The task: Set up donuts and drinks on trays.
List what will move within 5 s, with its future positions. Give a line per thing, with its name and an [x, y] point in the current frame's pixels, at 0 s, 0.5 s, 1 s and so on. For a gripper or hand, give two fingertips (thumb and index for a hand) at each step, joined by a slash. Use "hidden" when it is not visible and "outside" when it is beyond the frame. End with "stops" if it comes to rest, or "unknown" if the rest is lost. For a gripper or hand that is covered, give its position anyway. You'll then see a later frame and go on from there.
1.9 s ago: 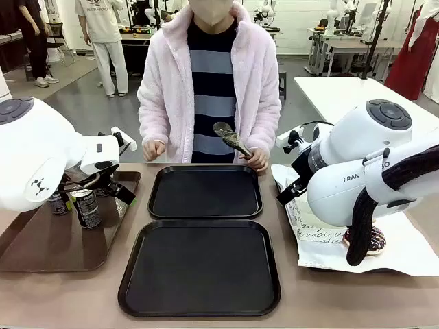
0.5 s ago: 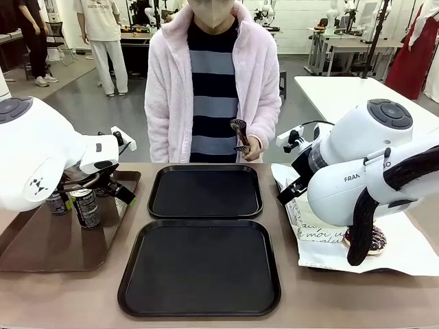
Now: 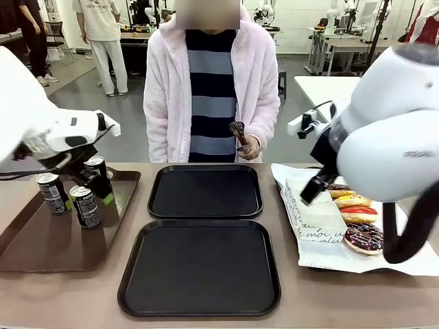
metal tongs: [241, 138] [241, 136] [239, 137] [238, 138] [237, 140] [240, 141] [288, 148] [361, 162] [360, 162] [354, 155] [329, 139]
chocolate glazed donut: [344, 192] [344, 192] [344, 192] [344, 192] [344, 192] [344, 192] [344, 192] [344, 192] [347, 181] [349, 163] [334, 137]
hand on the left: outside outside outside outside outside outside outside outside outside [181, 155]/[176, 158] [247, 162]/[250, 166]
hand on the right: [243, 145]/[239, 154] [243, 145]/[241, 154] [242, 145]/[239, 154] [242, 145]/[240, 154] [244, 145]/[240, 154] [250, 144]/[247, 154] [293, 144]/[298, 154] [355, 147]/[373, 154] [356, 150]/[371, 157] [349, 147]/[359, 155] [319, 139]/[325, 148]
robot's left gripper: [110, 200]/[87, 183] [89, 205]/[66, 187] [80, 171]/[64, 171] outside/[13, 135] outside outside outside outside outside outside [20, 143]/[1, 164]
robot's right gripper: [327, 182]/[303, 201] [354, 187]/[329, 209] [358, 180]/[336, 185] [435, 160]/outside outside outside outside stops

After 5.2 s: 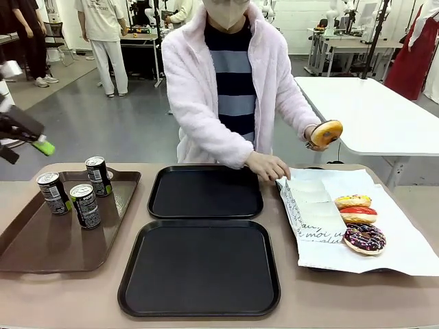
metal tongs: [322, 137] [312, 132] [268, 130] [237, 134] [251, 129] [274, 121] [263, 123] [253, 124] [244, 125] [288, 144] [346, 167]
chocolate glazed donut: [327, 133] [315, 125] [258, 121] [211, 134] [217, 162] [235, 193] [232, 194] stops
paper box with script print: [307, 192] [282, 165] [209, 157] [199, 153] [215, 173] [233, 198] stops
black and green drink can: [86, 206] [86, 206] [86, 206] [86, 206] [86, 206] [86, 206] [86, 206] [84, 201] [81, 193] [78, 180] [74, 164]
hand on the left: [281, 174]/[289, 178] [263, 159]/[265, 167] [196, 144]/[197, 155] [184, 139]/[187, 148] [200, 160]/[203, 169] [219, 187]/[222, 197] [173, 168]/[170, 173] outside outside outside [153, 164]/[147, 167]
hand on the right: [311, 140]/[316, 148] [303, 139]/[307, 146] [276, 129]/[277, 141] [251, 132]/[252, 140] [258, 130]/[257, 139] [273, 126]/[270, 137] [263, 131]/[259, 140] [254, 133]/[250, 142] [246, 133]/[243, 142] [286, 145]/[290, 153] [337, 159]/[350, 166]
robot's left gripper: [46, 151]/[16, 160] [76, 172]/[39, 174] [79, 175]/[42, 177] [81, 174]/[44, 177] [96, 184]/[59, 185] [95, 194]/[59, 195] [99, 201]/[66, 204] [99, 201]/[76, 204] [96, 195]/[74, 197] [74, 153]/[48, 153] [75, 155]/[49, 155]

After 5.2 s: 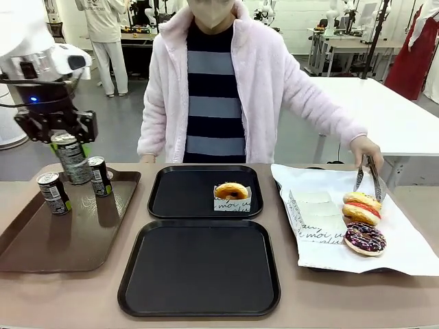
metal tongs: [369, 177] [366, 182] [361, 181] [339, 159] [314, 140] [306, 136] [300, 133] [291, 128] [273, 125] [240, 124] [236, 117]
yellow glazed donut: [362, 202] [353, 203] [352, 197] [341, 160] [323, 129] [313, 124] [304, 120] [291, 114] [264, 113] [217, 120] [198, 125]
paper box with script print: [312, 204] [312, 204] [312, 204] [312, 204] [312, 204] [312, 204] [288, 187] [248, 159] [218, 142] [204, 142] [199, 137]
black and green drink can: [72, 158] [144, 167] [168, 171] [168, 175] [160, 182] [159, 189] stops
hand on the left: [153, 164]/[147, 167] [148, 162]/[140, 163] [146, 161]/[139, 163] outside [192, 149]/[188, 156] [241, 163]/[244, 165] [256, 161]/[261, 164] [226, 145]/[227, 154] [202, 134]/[202, 146] [188, 131]/[190, 141] [181, 126]/[185, 137]
hand on the right: [358, 165]/[375, 171] [359, 171]/[375, 178] [356, 171]/[370, 177] [328, 155]/[337, 163] [300, 142]/[302, 151] [292, 139]/[293, 147] [289, 137]/[289, 146] [284, 135]/[282, 144] [272, 131]/[270, 140] [250, 125]/[250, 133] [248, 123]/[247, 132]
robot's left gripper: [89, 154]/[64, 154] [161, 163]/[140, 163] [182, 170]/[162, 170] [182, 170]/[162, 170] [167, 181]/[148, 180] [168, 186]/[149, 185] [176, 186]/[154, 186] [174, 177]/[142, 176] [105, 173]/[67, 167] [69, 176]/[29, 174] [71, 175]/[31, 172]

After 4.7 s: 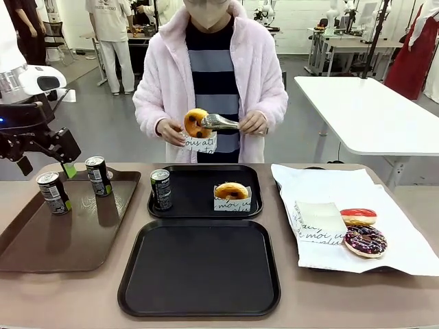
metal tongs: [226, 124] [243, 112] [282, 124] [292, 126] [280, 128] [260, 129] [260, 132] [288, 140] [316, 148] [365, 178] [370, 198]
yellow glazed donut: [198, 123] [198, 125] [215, 175] [235, 269] stops
paper box with script print: [198, 141] [200, 134] [218, 191] [233, 277] stops
hand on the left: [182, 130]/[185, 140] [181, 124]/[185, 135] [198, 171]/[197, 189] [213, 257]/[211, 282] [188, 194]/[188, 206] [149, 141]/[152, 147] [148, 142]/[150, 148] [153, 142]/[155, 147] [159, 141]/[160, 147] [165, 139]/[165, 146] [166, 138]/[167, 145]
hand on the right: [241, 123]/[242, 130] [252, 123]/[250, 134] [275, 132]/[270, 141] [284, 127]/[280, 138] [274, 132]/[269, 142] [257, 135]/[251, 145] [257, 137]/[255, 146] [284, 141]/[290, 150] [311, 145]/[325, 154] [358, 167]/[379, 174] [370, 182]/[388, 191]
robot's left gripper: [70, 176]/[31, 173] [71, 174]/[31, 172] [74, 163]/[38, 165] [68, 149]/[32, 152] [70, 150]/[34, 152] [52, 158]/[15, 161] [54, 173]/[17, 177] [63, 181]/[28, 183] [70, 184]/[37, 186] [68, 188]/[40, 190] [64, 190]/[46, 191]

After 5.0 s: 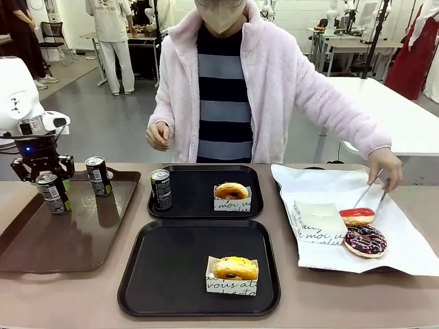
metal tongs: [370, 198] [367, 181] [324, 149] [309, 138] [308, 136] [283, 127] [241, 122] [246, 121] [266, 120] [286, 119] [273, 123]
red glazed donut: [356, 217] [358, 195] [331, 145] [316, 131] [316, 127] [276, 117] [212, 123] [208, 144] [217, 186] [227, 227] [228, 236]
paper box with script print: [316, 216] [316, 216] [316, 216] [316, 216] [310, 208] [237, 159] [203, 147] [210, 155] [219, 195] [228, 235] [230, 243]
black and green drink can: [54, 194] [52, 186] [28, 159] [24, 160] [58, 180] [79, 209] [85, 212] [108, 224] [77, 229] [46, 233] [47, 238]
hand on the left: [166, 138]/[167, 145] [167, 138]/[168, 145] [196, 138]/[195, 144] [286, 184]/[296, 190] [291, 191]/[298, 194] [222, 141]/[225, 156] [187, 133]/[191, 144] [192, 140]/[195, 154] [203, 167]/[204, 181] [213, 193]/[212, 208] [180, 128]/[179, 136]
hand on the right: [370, 182]/[388, 191] [359, 171]/[375, 177] [310, 148]/[316, 157] [297, 140]/[301, 149] [296, 137]/[299, 146] [284, 134]/[284, 142] [259, 125]/[259, 132] [261, 124]/[261, 132] [275, 124]/[274, 133] [289, 124]/[288, 135] [280, 130]/[276, 140]
robot's left gripper: [64, 190]/[46, 191] [64, 183]/[44, 184] [43, 155]/[20, 157] [39, 155]/[15, 157] [71, 173]/[49, 173] [97, 208]/[76, 204] [95, 207]/[74, 203] [138, 224]/[116, 220] [143, 244]/[122, 238] [61, 231]/[40, 225] [61, 234]/[41, 227]

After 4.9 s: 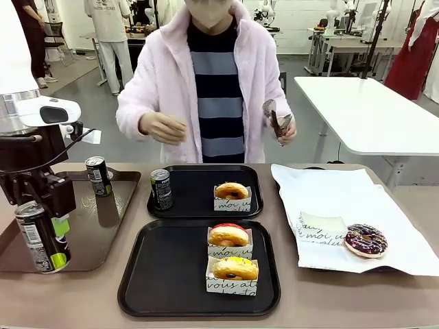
metal tongs: [277, 122] [259, 125] [252, 129] [273, 141] [344, 180] [371, 215] [368, 212] [336, 158] [311, 141] [307, 135] [299, 131]
dark donut with sprinkles: [366, 241] [366, 241] [366, 241] [366, 241] [366, 241] [366, 241] [365, 237] [344, 167] [317, 143] [311, 137] [300, 130]
paper box with script print: [322, 230] [322, 230] [322, 230] [322, 230] [322, 230] [322, 230] [320, 228] [320, 228] [320, 228] [310, 216] [261, 155]
black and green drink can: [43, 237] [66, 242] [112, 244] [152, 246] [152, 251] [150, 254] stops
hand on the left: [185, 127]/[184, 135] [161, 131]/[160, 138] [152, 133]/[152, 139] [158, 134]/[157, 141] [169, 132]/[168, 140] [169, 129]/[168, 136] [167, 130]/[167, 138] [195, 131]/[195, 137] [270, 170]/[270, 179] [296, 207]/[304, 218] [248, 152]/[250, 163]
hand on the right: [283, 130]/[279, 139] [266, 130]/[263, 141] [259, 132]/[258, 144] [275, 140]/[277, 151] [329, 164]/[341, 174] [357, 197]/[371, 202] [354, 197]/[368, 199] [329, 149]/[340, 154] [302, 136]/[310, 145] [295, 134]/[302, 144] [290, 135]/[295, 144]
robot's left gripper: [61, 233]/[40, 227] [68, 236]/[47, 229] [139, 246]/[118, 238] [168, 246]/[149, 237] [167, 251]/[148, 242] [169, 255]/[142, 241] [171, 250]/[141, 235] [148, 212]/[111, 203] [102, 198]/[65, 194] stops

